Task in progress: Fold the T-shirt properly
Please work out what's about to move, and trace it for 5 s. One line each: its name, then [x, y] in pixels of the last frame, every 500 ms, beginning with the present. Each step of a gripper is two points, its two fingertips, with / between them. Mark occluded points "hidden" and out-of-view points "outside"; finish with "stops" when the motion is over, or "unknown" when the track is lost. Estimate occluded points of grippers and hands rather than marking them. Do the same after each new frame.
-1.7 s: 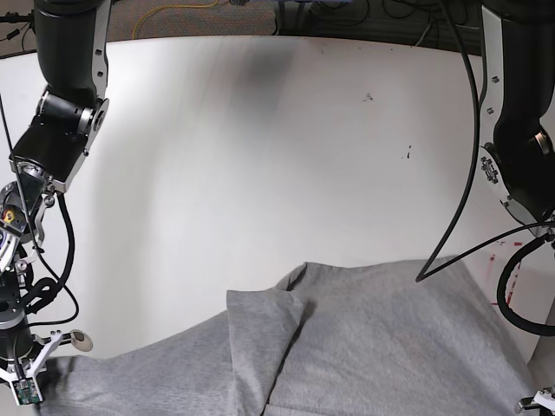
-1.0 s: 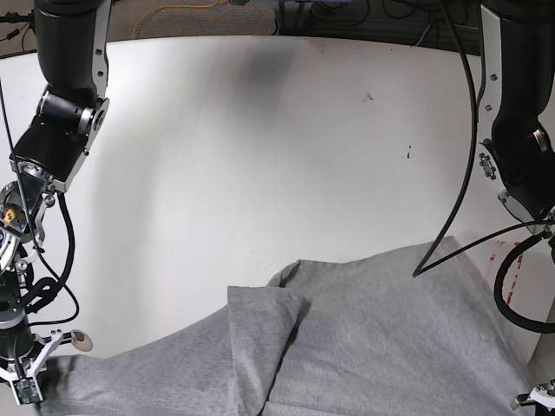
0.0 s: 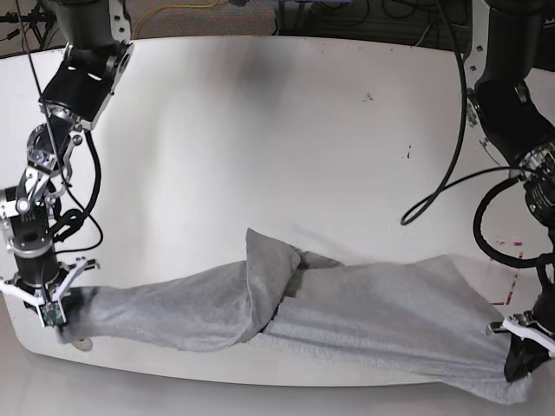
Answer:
grey T-shirt with black lettering: [317, 315] [324, 268] [332, 222] [339, 203] [343, 194] [345, 192] [346, 191] [347, 190] [348, 188] [349, 185] [350, 183]
robot's left gripper: [518, 397]/[517, 397] [498, 301]/[497, 301] [486, 236]/[485, 236] [490, 186]/[489, 186] [501, 169]/[500, 169] [503, 172]/[502, 172] [502, 172]/[501, 172] [502, 172]/[501, 171] [501, 158]/[500, 158] [499, 144]/[498, 144] [498, 142]/[497, 142]
robot's right gripper: [50, 335]/[48, 335] [78, 250]/[77, 250] [109, 193]/[108, 193] [122, 163]/[121, 164] [125, 155]/[124, 155] [128, 147]/[127, 148] [129, 148]/[128, 148] [138, 147]/[137, 147] stops

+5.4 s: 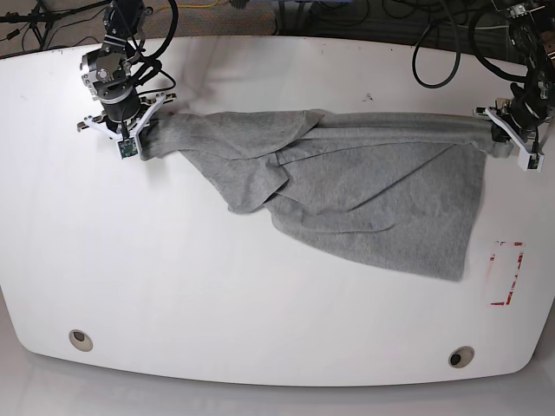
grey T-shirt with black lettering: [350, 182] [350, 183] [347, 189] [345, 192] [344, 191] [343, 191] [341, 191] stops
robot's left gripper: [499, 146]/[498, 146] [499, 148]/[498, 148] [496, 147]/[495, 147] [478, 150]/[477, 150] [478, 153]/[477, 153] [479, 158]/[478, 158] [479, 158]/[478, 158] [479, 158]/[478, 158] [479, 158]/[478, 158] [479, 158]/[478, 158] [474, 158]/[473, 158]
robot's right gripper: [138, 146]/[137, 147] [138, 146]/[137, 147] [123, 184]/[122, 184] [118, 201]/[117, 201] [143, 184]/[105, 193] [158, 186]/[115, 193] [233, 163]/[191, 183] [288, 147]/[249, 174] [282, 162]/[239, 176] [279, 168]/[235, 175] [281, 170]/[239, 170]

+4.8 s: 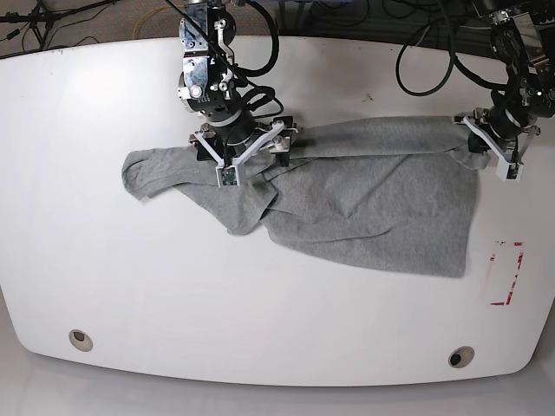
grey T-shirt with black lettering: [338, 190] [338, 190] [338, 190] [334, 193] [331, 197] [329, 205] [334, 232] [328, 280] [322, 327] [317, 348] [319, 320]
robot's left gripper: [475, 158]/[474, 158] [474, 158]/[473, 158] [474, 158]/[473, 158] [474, 158]/[473, 158] [477, 168]/[476, 168] [487, 231]/[486, 231] [515, 311]/[514, 311] [533, 368]/[532, 368] outside outside outside
robot's right gripper: [283, 167]/[242, 168] [277, 169]/[241, 168] [262, 166]/[257, 166] [253, 165]/[250, 165] [222, 156]/[220, 156] [169, 186]/[166, 186] [136, 231]/[134, 231] [113, 313]/[111, 313] [72, 375]/[70, 376] [42, 411]/[40, 411] [40, 408]/[38, 409]

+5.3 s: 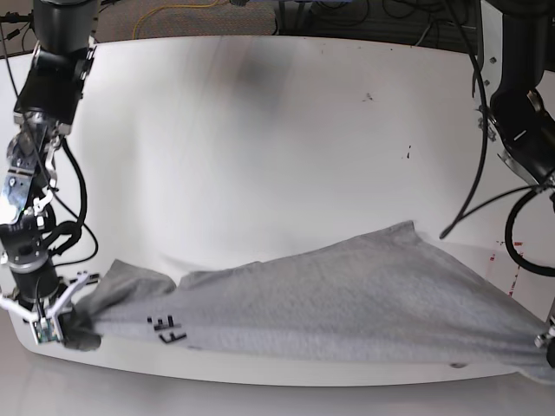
grey T-shirt with black lettering: [321, 303] [319, 258] [317, 214] [316, 177] [316, 172] stops
robot's left gripper: outside [548, 270]/[548, 270] [530, 185]/[529, 185] [529, 156]/[528, 156] [528, 150]/[527, 150] stops
robot's right gripper: [59, 348]/[57, 348] [98, 231]/[96, 232] [127, 161]/[125, 161] [134, 142]/[132, 142] [135, 133]/[133, 133] [153, 129]/[115, 131] [149, 168]/[110, 169] [176, 225]/[138, 228] [213, 253]/[178, 258] [221, 255]/[188, 259] [251, 247]/[218, 255]

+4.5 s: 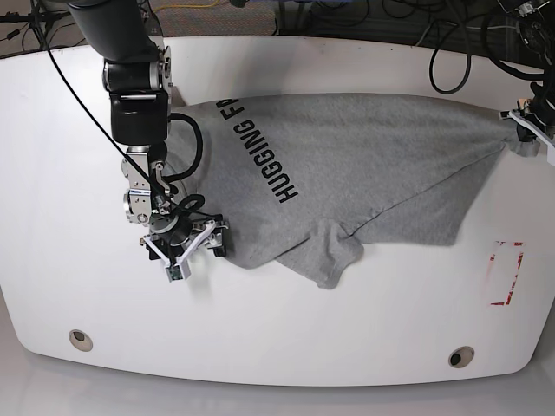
grey T-shirt with black lettering: [316, 171] [316, 171] [316, 171] [316, 171] [317, 171] [309, 205] [312, 265] [329, 337] [328, 368] [315, 366] [302, 320]
robot's left gripper: [526, 147]/[525, 147] [526, 147]/[525, 147] [525, 147]/[525, 147] [526, 148]/[525, 148] [522, 154]/[521, 154] [525, 220]/[525, 220] [534, 319]/[533, 319] outside outside outside [526, 384]/[525, 385]
robot's right gripper: [221, 255]/[188, 259] [251, 247]/[218, 255] [256, 235]/[223, 245] [234, 240]/[232, 240] [232, 236]/[230, 237] [203, 268]/[201, 268] [149, 348]/[148, 348] [108, 412]/[106, 413] outside outside [71, 344]/[70, 345]

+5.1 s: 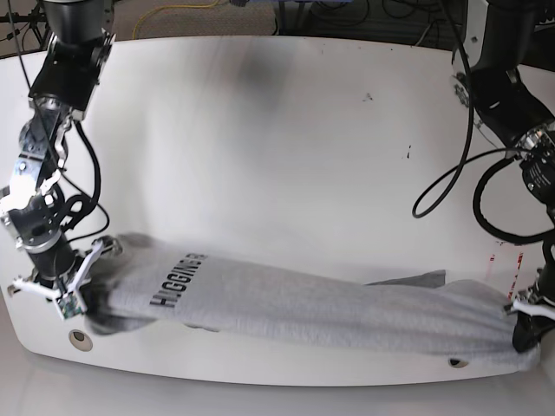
grey T-shirt with black lettering: [299, 303] [298, 264] [297, 225] [297, 210] stops
robot's left gripper: [527, 363]/[526, 363] [517, 267]/[517, 268] [515, 197]/[514, 197] [508, 166]/[507, 166] [497, 165]/[496, 165] [491, 177]/[491, 177] [484, 183]/[483, 183] [479, 187]/[478, 187] [486, 195]/[468, 194] [499, 215]/[474, 213] [507, 208]/[481, 204]
robot's right gripper: [80, 319]/[78, 320] [109, 236]/[108, 237] [133, 185]/[132, 185] [141, 156]/[140, 157] [145, 142]/[143, 143] [144, 141]/[143, 141] [144, 142]/[142, 142] [143, 148]/[142, 149] [144, 148]/[139, 149] [159, 155]/[115, 169] [154, 145]/[111, 153]

